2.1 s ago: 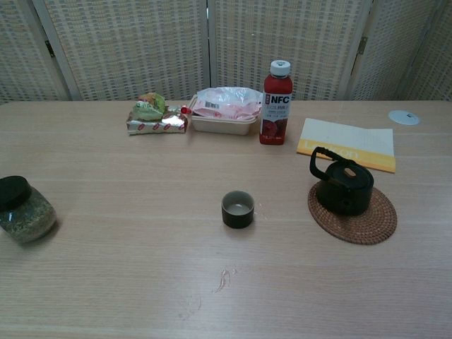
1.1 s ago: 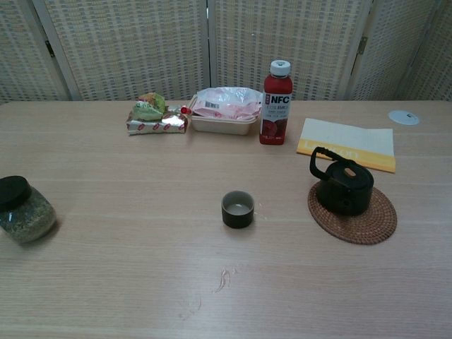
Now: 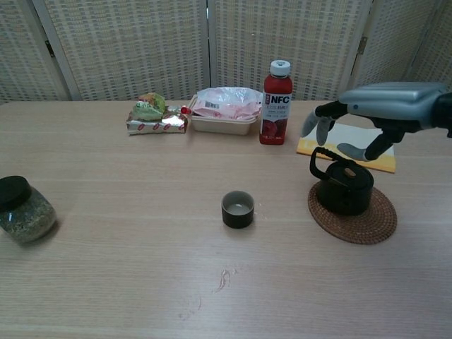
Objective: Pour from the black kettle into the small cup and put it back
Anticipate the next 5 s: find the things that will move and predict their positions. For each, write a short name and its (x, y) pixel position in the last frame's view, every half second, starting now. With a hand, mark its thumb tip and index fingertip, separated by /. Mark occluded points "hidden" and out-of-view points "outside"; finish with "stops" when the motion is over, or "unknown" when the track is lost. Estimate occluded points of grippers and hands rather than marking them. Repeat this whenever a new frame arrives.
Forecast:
black kettle: (343, 185) (343, 185) (343, 185) (343, 185) (345, 184) (348, 186) (348, 186) (348, 187) (345, 192) (343, 195) (343, 195)
round woven coaster: (352, 212) (352, 212) (352, 212) (352, 212) (352, 212) (352, 212) (352, 212) (352, 213) (346, 217) (341, 220) (341, 220)
robot hand: (338, 146)/(321, 144) (307, 155)/(297, 156) (304, 162)/(299, 168) (307, 160)/(309, 167) (321, 151)/(326, 160) (372, 163)/(374, 172) (393, 165)/(377, 152) (400, 160)/(389, 158) (400, 175)/(387, 174) (405, 193)/(372, 173) (397, 212)/(363, 179)

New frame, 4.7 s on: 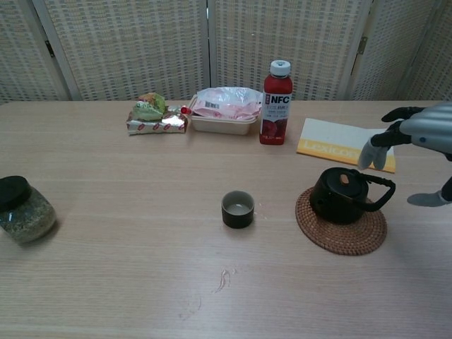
black kettle: (343, 195) (343, 195) (343, 195) (343, 195) (343, 195) (344, 196) (348, 198) (351, 200) (352, 199) (354, 190) (354, 177)
round woven coaster: (341, 220) (341, 220) (341, 220) (341, 220) (341, 220) (343, 220) (347, 223) (351, 226) stops
robot hand: (408, 200)/(362, 169) (390, 220)/(364, 185) (374, 222)/(363, 193) (366, 224)/(364, 200) (368, 229)/(367, 204) (372, 238)/(373, 213) (380, 248)/(383, 225) (376, 245)/(397, 223) (360, 228)/(395, 200) (345, 201)/(385, 171) (332, 172)/(377, 144)

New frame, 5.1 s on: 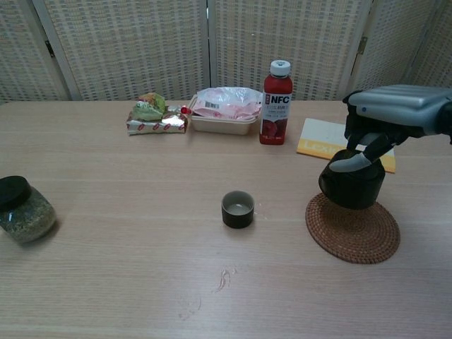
black kettle: (352, 174) (352, 169) (347, 167) (343, 167) (324, 162) (296, 160) (272, 160) (267, 160) (261, 160) stops
robot hand: (331, 167)/(376, 140) (328, 141)/(371, 133) (328, 131)/(364, 131) (322, 130)/(357, 131) (300, 133)/(334, 131) (267, 136)/(300, 133) (239, 144)/(268, 138) (231, 151)/(259, 142) (223, 156)/(251, 147) (221, 162)/(246, 153) (222, 163)/(246, 153)

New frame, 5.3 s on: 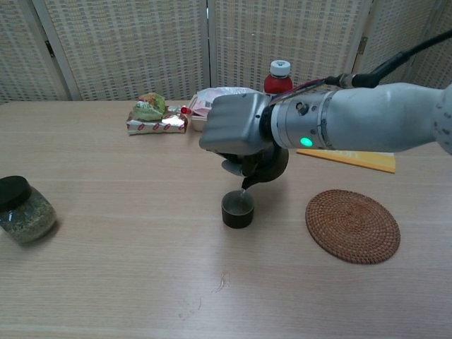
black kettle: (260, 155) (260, 155) (259, 156) (259, 158) (268, 162) (310, 149) (350, 171) (366, 192) (370, 201) (371, 205) (366, 207)
robot hand: (222, 164)/(246, 153) (222, 164)/(245, 154) (221, 165)/(245, 155) (220, 164)/(245, 154) (230, 155)/(258, 147) (282, 122)/(314, 117) (325, 138)/(362, 135) (339, 168)/(376, 163) (343, 181)/(381, 174) (350, 208)/(388, 179) (350, 214)/(389, 180)

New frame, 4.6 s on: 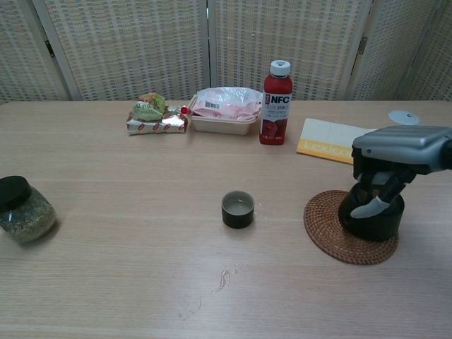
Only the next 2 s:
black kettle: (371, 206) (365, 207) (359, 209) (357, 211) (356, 212)
robot hand: (352, 215)/(390, 180) (350, 214)/(388, 180) (349, 216)/(383, 184) (352, 219)/(356, 191) (350, 204)/(314, 140)

